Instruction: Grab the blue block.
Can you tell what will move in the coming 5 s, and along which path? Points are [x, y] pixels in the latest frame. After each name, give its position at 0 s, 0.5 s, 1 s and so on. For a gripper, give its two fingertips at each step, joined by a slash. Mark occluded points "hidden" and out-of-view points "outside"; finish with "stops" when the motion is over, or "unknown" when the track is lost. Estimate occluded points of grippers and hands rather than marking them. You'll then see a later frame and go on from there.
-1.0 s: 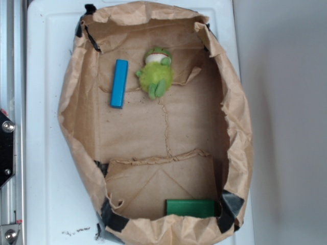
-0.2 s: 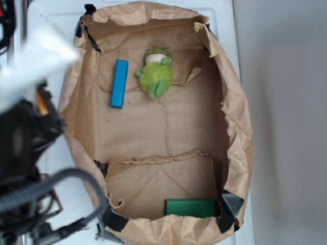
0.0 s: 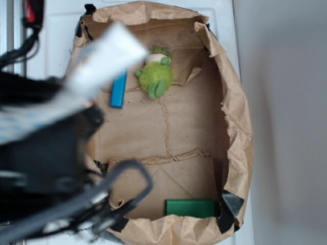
black robot gripper: [64, 140]/[64, 181] [136, 123]/[136, 168] [163, 94]/[166, 140] [163, 94]/[166, 138] [159, 77]/[171, 114] [151, 63]/[171, 94] [129, 61]/[151, 88] [118, 60]/[141, 85] [114, 62]/[138, 87] [101, 72]/[127, 95] [97, 78]/[124, 101]

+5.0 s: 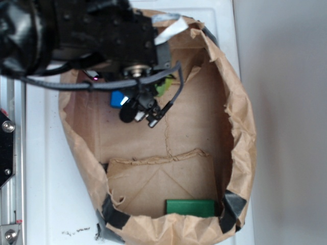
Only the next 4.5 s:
blue block: [119, 84] [119, 84] [119, 84] [119, 84] [121, 84] [126, 80] [127, 74] [132, 86] [133, 94] [135, 99]
black robot gripper: [97, 78]/[124, 101] [105, 76]/[131, 96] [113, 75]/[139, 92] [108, 85]/[136, 100] [111, 87]/[135, 100] [118, 82]/[128, 90] [120, 71]/[127, 83] [124, 82]/[130, 95] [126, 89]/[131, 104] [130, 91]/[133, 108]

